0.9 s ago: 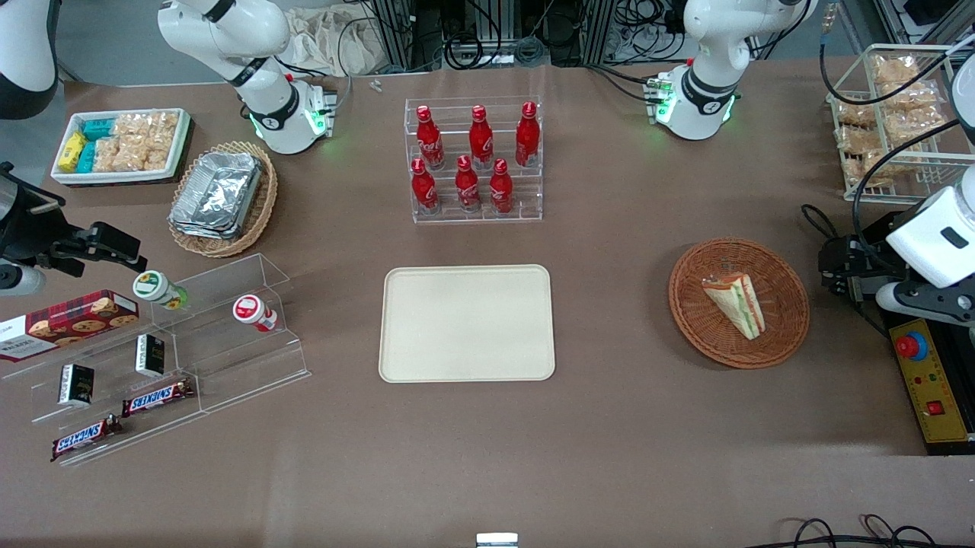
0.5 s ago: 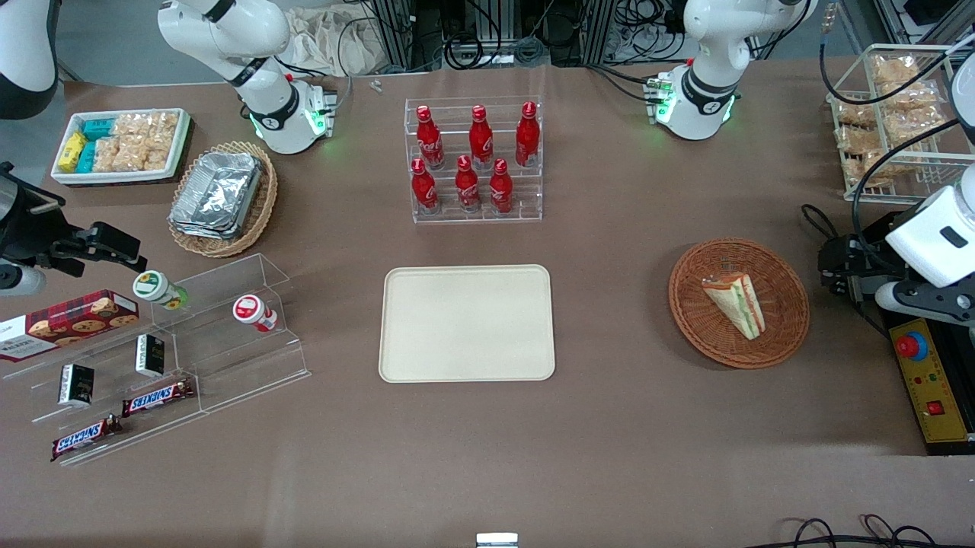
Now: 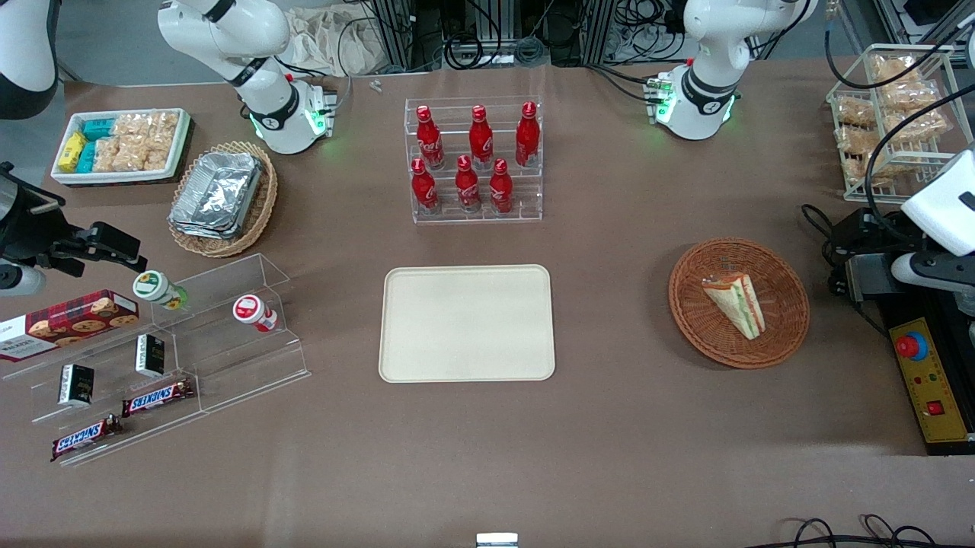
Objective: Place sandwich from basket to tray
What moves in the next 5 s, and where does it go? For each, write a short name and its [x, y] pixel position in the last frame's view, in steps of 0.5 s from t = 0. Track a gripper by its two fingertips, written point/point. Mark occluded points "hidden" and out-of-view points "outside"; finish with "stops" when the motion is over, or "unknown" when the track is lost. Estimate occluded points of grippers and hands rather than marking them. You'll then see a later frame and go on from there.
triangular sandwich: [736, 303] [736, 303] [736, 303] [736, 303] [736, 303] [736, 303] [737, 302] [741, 294] [714, 289] [623, 300] [548, 310]
gripper: [836, 261]/[910, 273] [820, 265]/[890, 274] [773, 273]/[835, 281] [730, 283]/[783, 285] [714, 293]/[759, 290] [725, 304]/[765, 294] [721, 308]/[751, 299] [739, 293]/[754, 288] [723, 281]/[733, 281] [602, 278]/[610, 280] [533, 291]/[540, 293]

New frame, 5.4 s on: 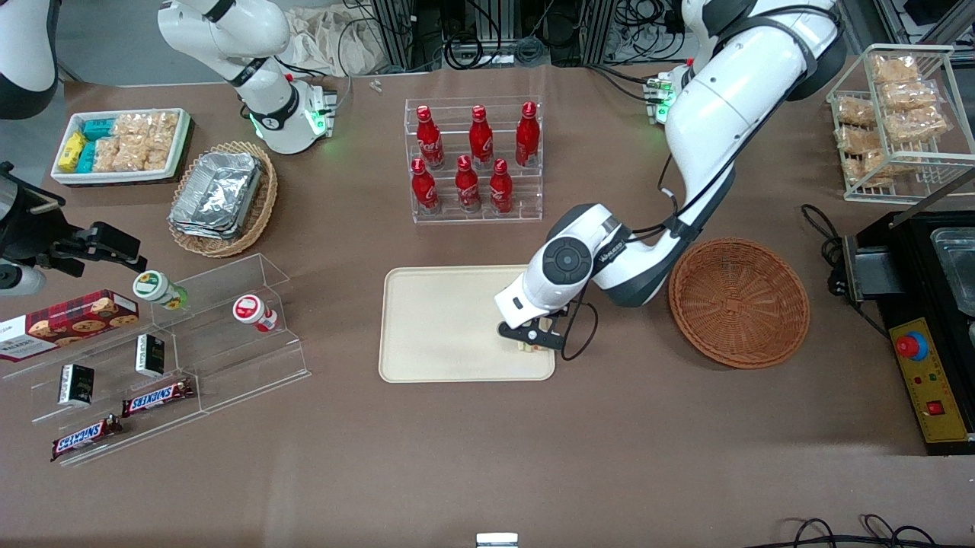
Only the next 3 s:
gripper: [523, 312]/[530, 313] [512, 318]/[536, 324] [557, 314]/[602, 323] [680, 302]/[735, 310] [751, 283]/[812, 281] [801, 283]/[864, 282] [833, 284]/[894, 281]

